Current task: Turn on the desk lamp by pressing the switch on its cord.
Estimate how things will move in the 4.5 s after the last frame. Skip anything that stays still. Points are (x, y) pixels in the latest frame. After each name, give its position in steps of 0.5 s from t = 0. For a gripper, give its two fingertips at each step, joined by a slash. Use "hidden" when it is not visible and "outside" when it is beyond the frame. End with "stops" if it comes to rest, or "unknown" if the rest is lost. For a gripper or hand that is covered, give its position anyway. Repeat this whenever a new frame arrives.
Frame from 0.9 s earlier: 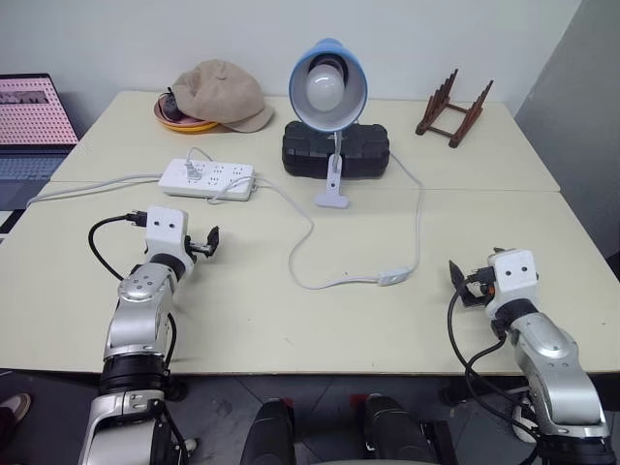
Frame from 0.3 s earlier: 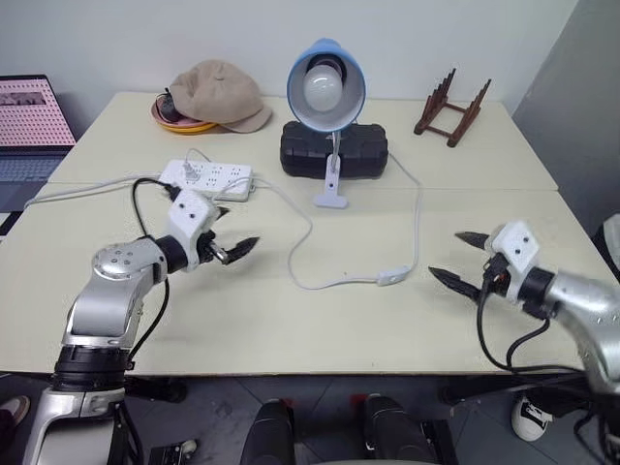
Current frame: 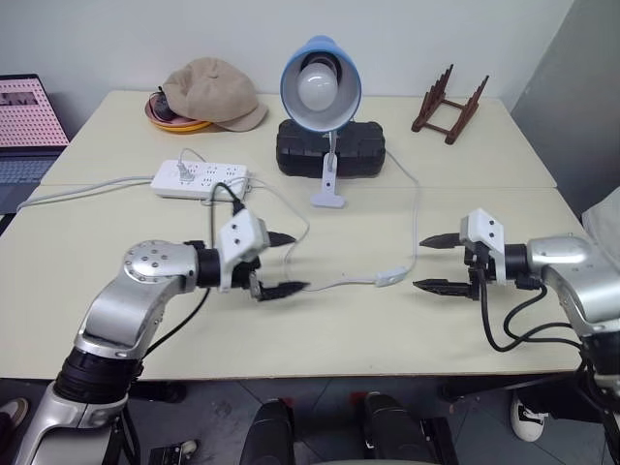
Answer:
white inline cord switch: (391, 277) (391, 277) (388, 280) (375, 270) (356, 237) (356, 244) (356, 251) (356, 252) (356, 237) (356, 213)
left gripper: (310, 284)/(296, 240) (325, 313)/(319, 263) (325, 313)/(318, 264) (329, 309)/(319, 264) (341, 271)/(325, 257) (349, 262)/(335, 251) (356, 254)/(342, 246) (354, 251)/(345, 248) (336, 259)/(322, 250) (306, 274)/(283, 253)
right gripper: (413, 283)/(418, 244) (393, 291)/(390, 253) (397, 283)/(395, 269) (387, 276)/(389, 265) (370, 250)/(374, 241) (372, 256)/(376, 248) (372, 263)/(376, 254) (371, 264)/(375, 255) (369, 250)/(373, 241) (367, 225)/(371, 217)

